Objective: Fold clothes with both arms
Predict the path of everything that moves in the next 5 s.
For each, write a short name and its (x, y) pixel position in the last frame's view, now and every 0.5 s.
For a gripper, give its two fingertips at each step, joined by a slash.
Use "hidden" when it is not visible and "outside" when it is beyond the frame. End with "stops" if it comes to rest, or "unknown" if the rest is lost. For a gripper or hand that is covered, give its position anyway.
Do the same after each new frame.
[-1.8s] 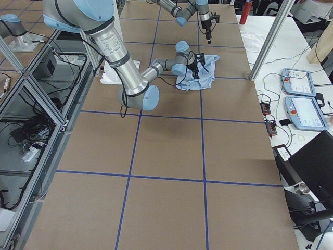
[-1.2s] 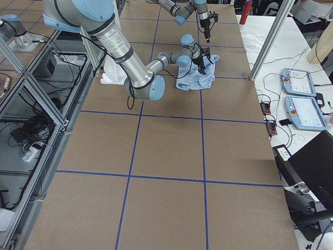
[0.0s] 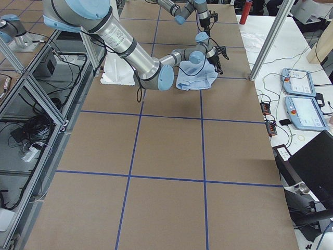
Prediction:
robot's right gripper: (221, 73)/(221, 73) (220, 66)/(220, 70) (210, 68)/(210, 76) (212, 75)/(213, 82) (223, 78)/(225, 84) (218, 67)/(218, 76) (214, 67)/(213, 75) (214, 71)/(214, 74) (216, 73)/(216, 73) (220, 74)/(220, 74) (223, 80)/(223, 80)

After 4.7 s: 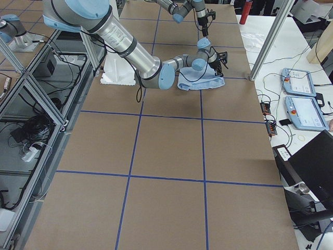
robot's left gripper: (207, 36)/(206, 41) (207, 36)/(206, 41) (206, 34)/(205, 38) (199, 22)/(197, 27) (197, 3)/(192, 9) outside outside stops
robot's right gripper: (222, 76)/(222, 76) (223, 78)/(223, 80) (219, 65)/(219, 73) (217, 67)/(218, 76) (211, 85)/(216, 96) (199, 120)/(205, 134) (177, 149)/(181, 166) (168, 157)/(169, 175) stops

